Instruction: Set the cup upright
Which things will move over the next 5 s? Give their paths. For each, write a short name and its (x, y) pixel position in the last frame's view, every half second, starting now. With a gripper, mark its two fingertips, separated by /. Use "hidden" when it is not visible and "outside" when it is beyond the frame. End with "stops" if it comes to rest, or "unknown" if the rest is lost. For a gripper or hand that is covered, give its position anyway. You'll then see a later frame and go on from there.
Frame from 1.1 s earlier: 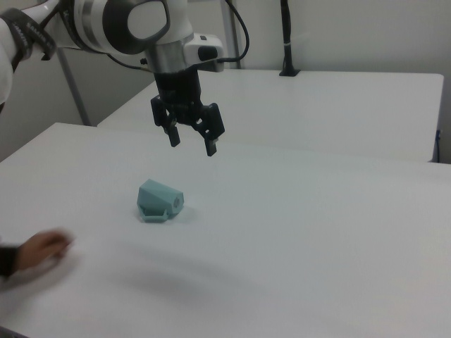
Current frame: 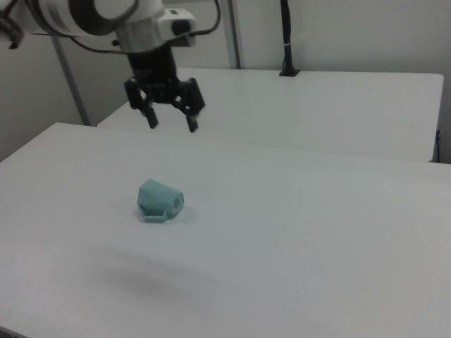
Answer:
gripper: (193, 129)/(157, 125) (158, 110)/(126, 114) (147, 115)/(118, 120) (141, 126)/(118, 138) (133, 145)/(115, 162) (144, 157)/(133, 177) (140, 154)/(133, 175) (142, 164)/(136, 184) (149, 174)/(144, 195) (160, 182)/(155, 201) (163, 189)/(161, 196)

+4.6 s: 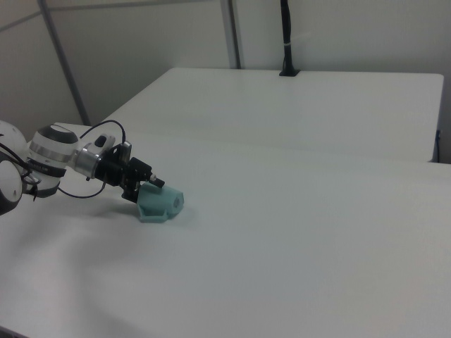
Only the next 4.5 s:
teal hexagonal cup: (159, 200) (159, 200) (156, 196) (148, 187) (143, 181) (155, 196) (166, 211) (169, 215) stops
gripper: (161, 186)/(157, 202) (163, 189)/(162, 195) (160, 185)/(159, 188) (150, 178)/(148, 179) (155, 179)/(152, 179) (168, 206)/(165, 204) (182, 221)/(180, 219) (188, 223)/(176, 214) (186, 169)/(162, 153) (206, 142)/(172, 131)

